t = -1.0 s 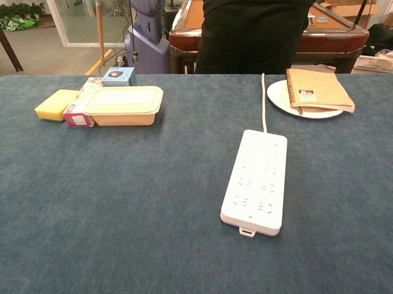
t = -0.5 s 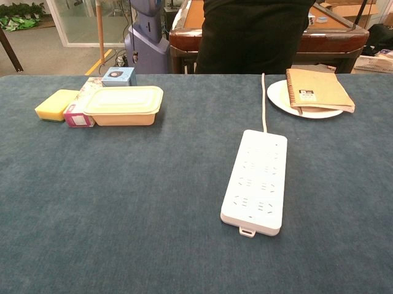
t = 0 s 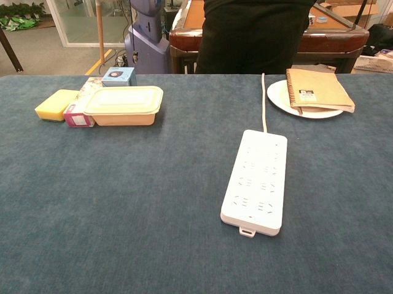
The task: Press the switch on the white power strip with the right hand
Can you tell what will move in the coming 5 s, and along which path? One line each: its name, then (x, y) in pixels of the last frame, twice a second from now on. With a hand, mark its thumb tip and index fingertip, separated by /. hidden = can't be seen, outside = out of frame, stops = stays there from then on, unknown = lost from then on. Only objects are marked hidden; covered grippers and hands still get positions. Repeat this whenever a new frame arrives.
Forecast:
silver five-fingered robot hand: outside (348, 73)/(323, 93) (315, 101)/(297, 119) (291, 116)/(277, 133) (278, 123)/(266, 139) (276, 125)/(265, 142) (275, 125)/(264, 142) (281, 113)/(268, 131) (337, 87)/(323, 106) (392, 69)/(386, 89) outside

